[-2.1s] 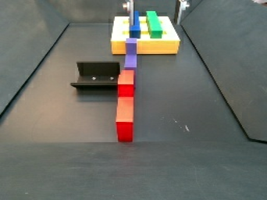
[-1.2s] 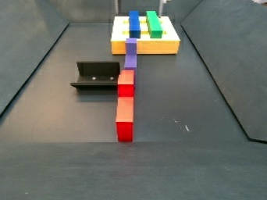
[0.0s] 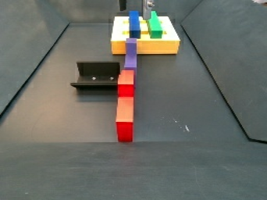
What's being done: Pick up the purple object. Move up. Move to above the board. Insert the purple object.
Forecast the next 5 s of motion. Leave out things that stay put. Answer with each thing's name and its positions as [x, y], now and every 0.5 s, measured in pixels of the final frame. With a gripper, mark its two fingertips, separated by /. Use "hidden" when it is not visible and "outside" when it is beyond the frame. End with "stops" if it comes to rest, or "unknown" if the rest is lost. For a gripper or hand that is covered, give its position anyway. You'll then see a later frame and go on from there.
purple three-legged block: [131, 63] [131, 63] [131, 63] [131, 63] [131, 63] [131, 63] [131, 63] [131, 63] [131, 61] [131, 60] [130, 56]
gripper: [122, 9]/[144, 17] [128, 11]/[140, 21] [125, 18]/[130, 30] [118, 23]/[117, 35] [122, 33]/[116, 45] [127, 40]/[123, 54] [128, 41]/[124, 55] [131, 41]/[128, 55] [129, 43]/[128, 51] stops

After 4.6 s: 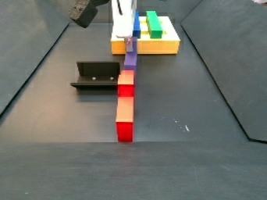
purple three-legged block: [131, 60] [130, 55] [130, 49] [129, 44] hidden hidden hidden hidden hidden hidden [141, 1]
gripper: [129, 44]/[128, 50] [128, 44]/[127, 50] [130, 44]/[129, 51] [129, 18]/[127, 23] outside outside outside outside outside outside outside

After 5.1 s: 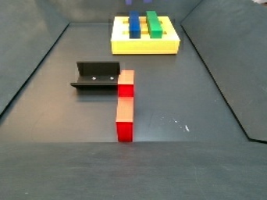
purple three-legged block: [141, 1] [142, 2] [143, 3] [144, 3] [145, 5] [145, 5] [144, 6] [144, 10] stops
gripper: outside outside outside outside outside outside outside outside [137, 0]/[147, 0] stops

